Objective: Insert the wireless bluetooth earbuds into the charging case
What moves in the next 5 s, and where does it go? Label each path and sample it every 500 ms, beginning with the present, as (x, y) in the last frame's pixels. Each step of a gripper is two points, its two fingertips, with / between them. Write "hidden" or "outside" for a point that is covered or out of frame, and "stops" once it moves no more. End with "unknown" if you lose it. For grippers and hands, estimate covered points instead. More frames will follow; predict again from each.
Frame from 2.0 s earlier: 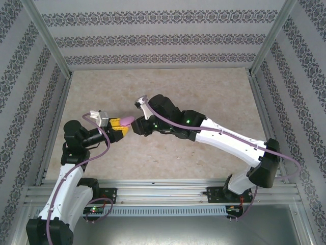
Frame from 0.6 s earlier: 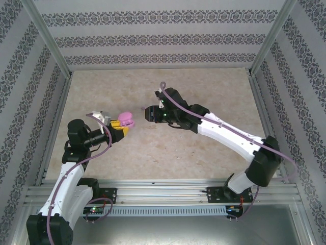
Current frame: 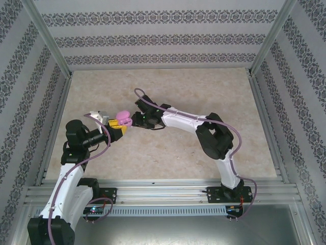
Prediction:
pink charging case: (124, 118) (123, 118) (123, 118) (123, 118) (123, 118) (123, 118) (124, 118) (125, 118) (126, 118) (131, 120) (133, 121)
robot's left gripper: (123, 123)/(125, 126) (122, 123)/(124, 125) (122, 123)/(124, 125) (122, 123)/(124, 125) (122, 123)/(124, 126) (122, 123)/(124, 126) (123, 123)/(125, 126) (123, 121)/(126, 124) (125, 122)/(126, 124) (130, 124)/(132, 127) (133, 125)/(134, 129)
robot's right gripper: (134, 123)/(140, 124) (131, 122)/(136, 124) (128, 124)/(134, 125) (129, 122)/(135, 122) (129, 125)/(135, 124) (131, 125)/(134, 125) (145, 128)/(146, 128) (153, 132)/(154, 132) (154, 128)/(156, 129) (149, 128)/(150, 128) (137, 123)/(139, 123)

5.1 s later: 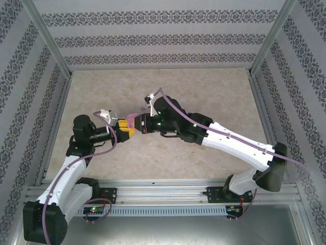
robot's right gripper: (134, 122)/(136, 122) (131, 124)/(132, 124) (129, 125)/(130, 125) (128, 126)/(131, 126) (129, 126)/(133, 125) (130, 126)/(135, 126) (145, 115)/(150, 114) (155, 111)/(160, 111) (147, 110)/(152, 109) (142, 105)/(147, 103) (141, 107)/(146, 104)

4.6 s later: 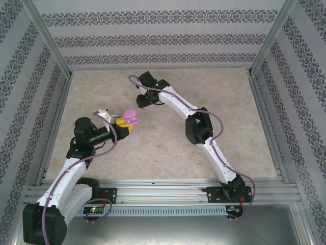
pink charging case: (130, 117) (131, 118) (131, 118) (131, 118) (131, 118) (131, 118) (131, 119) (132, 119) (139, 121) (147, 122) (148, 121)
purple earbud: (129, 120) (129, 121) (129, 121) (129, 121) (129, 122) (129, 122) (129, 122) (130, 123) (137, 124) (144, 125) (145, 125)
robot's left gripper: (129, 122)/(132, 125) (130, 122)/(132, 125) (130, 122)/(132, 125) (130, 123)/(132, 126) (129, 123)/(131, 126) (129, 123)/(131, 126) (129, 123)/(131, 126) (130, 124)/(132, 127) (138, 126)/(139, 129) (147, 126)/(148, 129) (146, 125)/(147, 129)
robot's right gripper: (141, 104)/(147, 102) (140, 109)/(146, 105) (140, 111)/(143, 107) (142, 111)/(144, 109) (143, 114)/(145, 112) (143, 115)/(146, 112) (147, 115)/(149, 114) (154, 109)/(156, 109) (162, 110)/(164, 109) (159, 123)/(161, 123) (153, 124)/(154, 123)

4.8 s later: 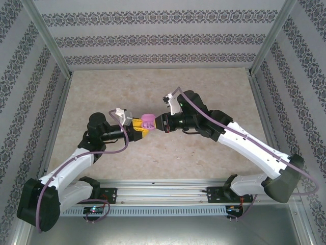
robot's right gripper: (155, 123)/(156, 123) (151, 124)/(153, 124) (150, 123)/(151, 123) (148, 121)/(150, 121) (148, 122)/(151, 122) (147, 122)/(152, 121) (147, 121)/(153, 120) (154, 115)/(161, 113) (151, 108)/(158, 108) (151, 114)/(157, 114) (156, 112)/(163, 113)

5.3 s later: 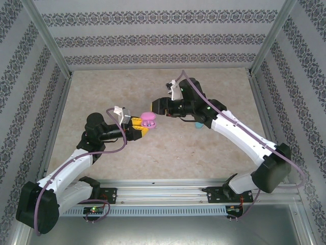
pink charging case: (148, 120) (148, 121) (146, 118) (142, 118) (157, 114) (169, 121) stops
robot's left gripper: (147, 124)/(148, 128) (146, 121)/(147, 125) (145, 119)/(147, 122) (143, 115)/(147, 124) (138, 116)/(145, 128) (134, 118)/(142, 129) (133, 120)/(141, 130) (129, 118)/(138, 127) (112, 111)/(126, 116) (96, 117)/(115, 119) (94, 121)/(112, 122)
robot's right gripper: (151, 108)/(158, 109) (150, 115)/(156, 117) (145, 116)/(148, 119) (142, 115)/(144, 117) (154, 109)/(156, 111) (168, 117)/(171, 119) (167, 119)/(171, 121) (173, 113)/(180, 115) (195, 114)/(207, 114) (215, 121)/(233, 123) (215, 117)/(233, 119)

